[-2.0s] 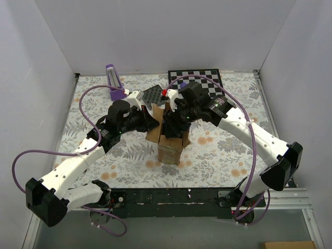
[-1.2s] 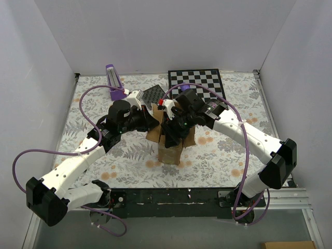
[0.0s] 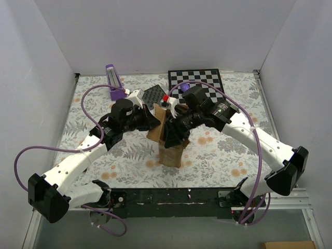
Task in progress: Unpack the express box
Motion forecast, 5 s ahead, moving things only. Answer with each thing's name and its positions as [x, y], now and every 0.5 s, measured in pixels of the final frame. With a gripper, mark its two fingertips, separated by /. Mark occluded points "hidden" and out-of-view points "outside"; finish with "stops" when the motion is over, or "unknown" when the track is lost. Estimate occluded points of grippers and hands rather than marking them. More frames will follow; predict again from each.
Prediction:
robot's right gripper: [164, 146]/[167, 142] [162, 152]/[165, 147] [165, 149]/[167, 146] [166, 126]/[170, 122] [170, 131]/[172, 128] [168, 144]/[168, 143] [169, 153]/[169, 152] [171, 150]/[172, 149] [166, 129]/[169, 126] [173, 109]/[175, 108] [172, 109]/[176, 107]

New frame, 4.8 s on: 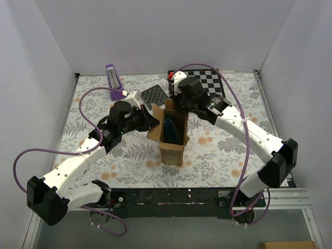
robot's left gripper: [158, 122]/[159, 122] [158, 122]/[159, 122] [154, 123]/[161, 123] [140, 114]/[155, 113] [146, 113]/[152, 115] [154, 131]/[156, 131] [152, 137]/[153, 137] [151, 135]/[154, 135] stops
robot's right gripper: [174, 107]/[176, 106] [171, 110]/[177, 106] [175, 111]/[176, 110] [178, 110]/[178, 110] [178, 110]/[178, 110] [178, 110]/[178, 110] [177, 110]/[184, 105] [167, 114]/[169, 111] [175, 131]/[175, 131] [174, 131]/[180, 126] [162, 112]/[169, 105]

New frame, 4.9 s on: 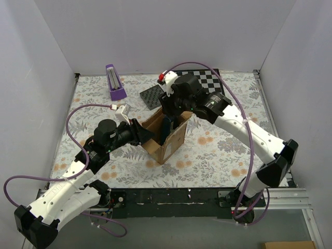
dark blue package: [166, 130] hidden hidden hidden hidden hidden hidden [169, 132] [170, 132] [171, 132] [173, 131]
robot's left gripper: [151, 133]/[155, 133] [152, 133]/[155, 133] [153, 132]/[156, 132] [153, 132]/[156, 132] [153, 132]/[157, 132] [153, 132]/[157, 132] [153, 131]/[157, 131] [153, 129]/[157, 129] [153, 129]/[157, 129] [151, 127]/[159, 126] [150, 126]/[159, 124]
robot's right gripper: [163, 111]/[170, 105] [166, 127]/[175, 118] [166, 130]/[175, 121] [162, 130]/[170, 120] [163, 126]/[175, 115] [162, 123]/[170, 115] [165, 126]/[174, 118] [174, 130]/[176, 127] [175, 134]/[175, 134] [174, 135]/[174, 135] [178, 137]/[178, 137]

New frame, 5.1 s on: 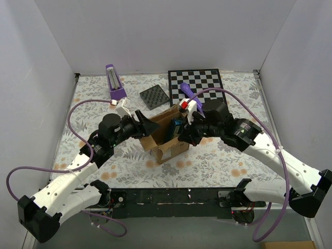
brown cardboard box: [167, 134] [167, 133] [167, 132] [165, 130] [164, 128] [163, 127] stops
dark blue package: [173, 131] [174, 132] [174, 130] [171, 128] [170, 126] [170, 124] [170, 124] [170, 124] [169, 122] stops
robot's left gripper: [150, 126]/[159, 124] [151, 125]/[160, 123] [151, 124]/[162, 123] [152, 122]/[163, 122] [154, 117]/[166, 118] [147, 114]/[161, 116] [147, 110]/[161, 113] [148, 110]/[162, 113] [149, 113]/[163, 115] [147, 111]/[162, 113] [144, 108]/[161, 111]
robot's right gripper: [178, 138]/[178, 138] [180, 147]/[180, 147] [180, 146]/[180, 146] [179, 143]/[179, 143] [179, 143]/[179, 143] [179, 143]/[179, 143] [180, 143]/[180, 143] [177, 122]/[177, 122] [172, 128]/[172, 128] [173, 131]/[173, 131] [173, 131]/[173, 131]

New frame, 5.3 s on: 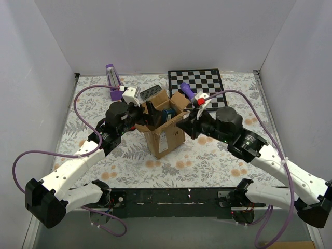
brown cardboard box: [163, 125] [163, 126] [163, 128] [163, 130] [165, 133] [168, 135] [169, 138] [168, 137] [167, 135] stops
dark blue package: [168, 120] [168, 122] [168, 124] [169, 126] [171, 128] [173, 131] [174, 134] [172, 133] [169, 131] stops
robot's left gripper: [144, 108]/[161, 111] [146, 108]/[162, 112] [147, 109]/[163, 114] [148, 113]/[164, 118] [153, 117]/[160, 119] [155, 119]/[165, 124] [162, 122]/[166, 125] [158, 122]/[161, 124] [151, 123]/[155, 125] [154, 123]/[157, 124] [155, 122]/[158, 124]
robot's right gripper: [176, 123]/[176, 123] [169, 106]/[170, 106] [170, 120]/[170, 120] [173, 125]/[173, 125] [174, 126]/[174, 126] [176, 126]/[176, 126] [178, 129]/[178, 129] [175, 126]/[179, 121] [174, 121]/[180, 115] [169, 120]/[176, 113] [167, 124]/[174, 117]

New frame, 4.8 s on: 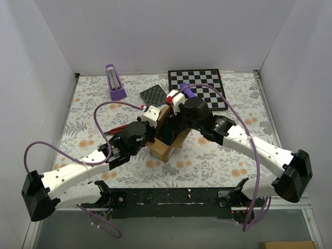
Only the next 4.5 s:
dark blue package: [168, 131] [168, 131] [168, 131] [168, 131] [168, 131] [168, 130] [168, 129] [171, 127] stops
robot's right gripper: [167, 123]/[175, 115] [167, 123]/[175, 115] [169, 119]/[169, 119] [169, 119]/[170, 118] [169, 120]/[176, 114] [171, 118]/[174, 116] [170, 116]/[170, 116] [172, 111]/[172, 111] [167, 119]/[174, 112] [167, 124]/[180, 112]

